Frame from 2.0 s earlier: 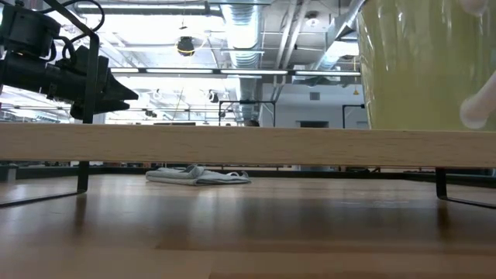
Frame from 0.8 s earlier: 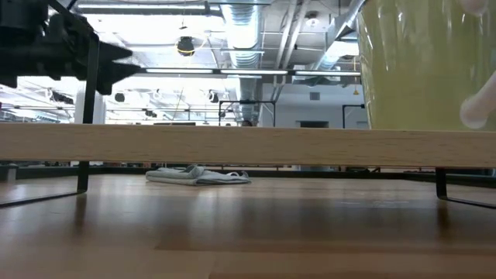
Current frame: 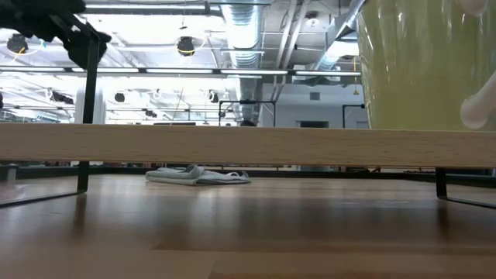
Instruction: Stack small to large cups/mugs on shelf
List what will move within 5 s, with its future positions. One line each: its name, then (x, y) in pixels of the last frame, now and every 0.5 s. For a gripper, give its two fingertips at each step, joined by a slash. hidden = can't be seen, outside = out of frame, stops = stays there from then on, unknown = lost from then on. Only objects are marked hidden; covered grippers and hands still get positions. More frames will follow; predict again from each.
robot's left gripper: (112, 39)/(88, 12) (77, 65)/(52, 40) outside outside outside outside outside outside outside outside outside

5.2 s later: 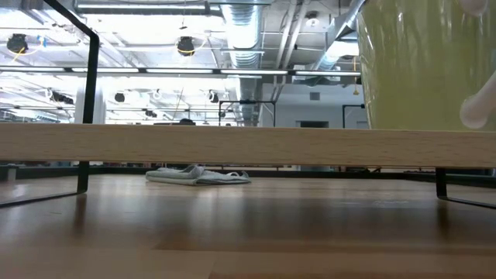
green and white mug: hidden hidden (2, 91) (11, 120) (26, 113) (63, 86) (104, 55) (147, 28) (186, 16) (212, 20) (229, 35)
robot's left gripper: outside outside outside outside outside outside (57, 61)/(57, 61) (106, 29)/(107, 27) (133, 11)/(134, 8) (154, 5)/(155, 2) (164, 27)/(167, 25)
robot's right gripper: (354, 86)/(361, 94) (354, 86)/(361, 94) (354, 86)/(361, 94) (354, 86)/(361, 94) (354, 86)/(361, 94) (353, 89)/(360, 97) (349, 106)/(357, 113) (348, 103)/(356, 109) (347, 102)/(353, 109) (346, 103)/(352, 110) (345, 102)/(349, 109)

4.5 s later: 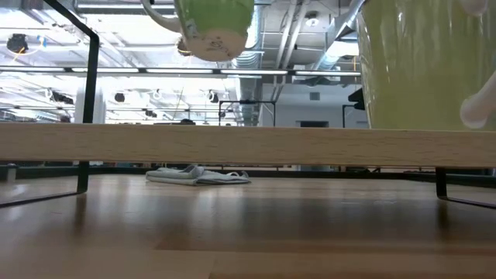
green and white mug: (212, 20) (229, 35) (236, 41) (237, 46) (237, 62) (239, 70) (252, 66) (259, 64) (265, 63) (272, 62) (278, 61)
robot's left gripper: (154, 5)/(155, 2) (164, 27)/(167, 25) (168, 30)/(173, 28) (167, 38)/(173, 35) (168, 54)/(173, 52) (163, 68)/(170, 67) (173, 64)/(181, 61) (176, 62)/(185, 59) (177, 61)/(188, 56) (193, 55)/(206, 47) (213, 41)/(228, 30)

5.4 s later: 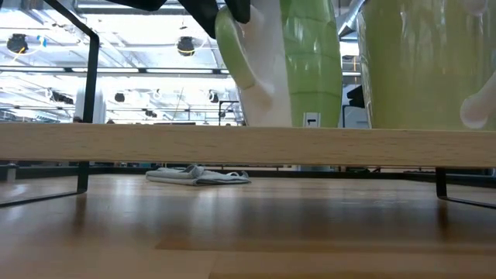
green and white mug: (284, 60) (293, 59) (297, 57) (308, 59) (310, 59) (313, 59) (316, 61) stops
robot's left gripper: (224, 34)/(240, 21) (247, 20)/(264, 4) (259, 11)/outside outside outside outside outside outside outside outside outside

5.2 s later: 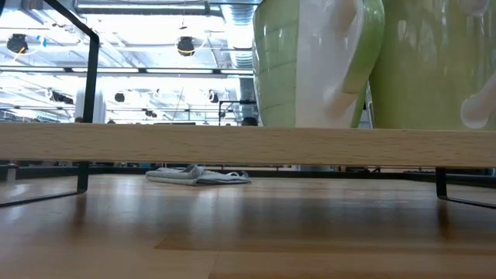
robot's left gripper: outside outside outside outside (154, 16)/(159, 14) (142, 50)/(146, 49) (150, 66)/(152, 65) (149, 84)/(151, 83) (138, 95)/(140, 94) stops
robot's right gripper: (346, 104)/(348, 110) (346, 104)/(348, 110) (346, 104)/(348, 110) (346, 104)/(348, 110) (346, 104)/(348, 109) (344, 96)/(347, 102) (344, 98)/(347, 103) (344, 98)/(347, 103) (344, 98)/(348, 105) (337, 80)/(340, 88) (366, 77)/(374, 88)

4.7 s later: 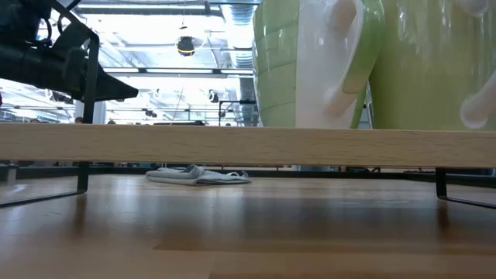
robot's right gripper: (341, 76)/(347, 85) (385, 76)/(395, 90) (447, 72)/(458, 86) outside outside outside outside outside outside outside outside

